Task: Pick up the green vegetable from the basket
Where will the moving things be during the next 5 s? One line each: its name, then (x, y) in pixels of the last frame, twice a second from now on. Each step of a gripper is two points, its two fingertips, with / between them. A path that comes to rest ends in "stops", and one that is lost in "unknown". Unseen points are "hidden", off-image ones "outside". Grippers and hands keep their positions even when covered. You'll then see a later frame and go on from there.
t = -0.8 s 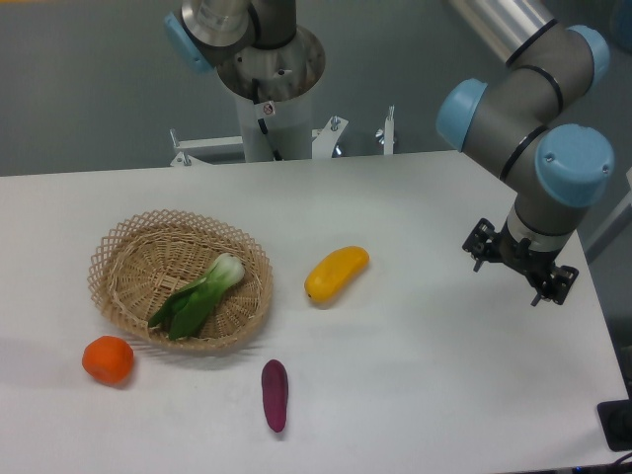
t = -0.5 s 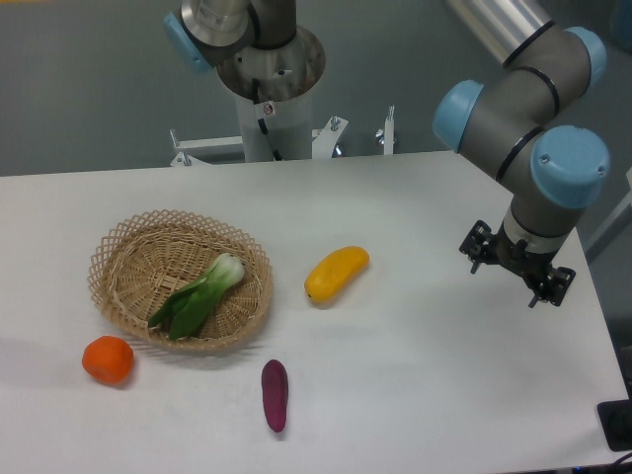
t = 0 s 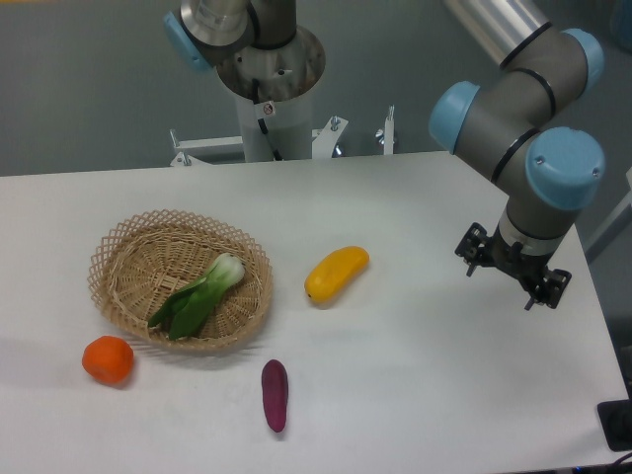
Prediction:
green bok choy: (199, 295) (199, 295) (199, 295) (199, 295) (198, 295) (196, 295) (200, 291) (232, 295) (322, 304) (427, 286) (467, 281)
gripper: (528, 301)/(475, 271) (477, 315)/(426, 283) (373, 313)/(328, 276) (265, 313)/(227, 274) (231, 303)/(191, 269) (214, 308)/(175, 275) (194, 293)/(193, 293) (225, 299)/(224, 298) (318, 312)/(315, 311) (426, 288)/(424, 287) (485, 278)/(482, 277)

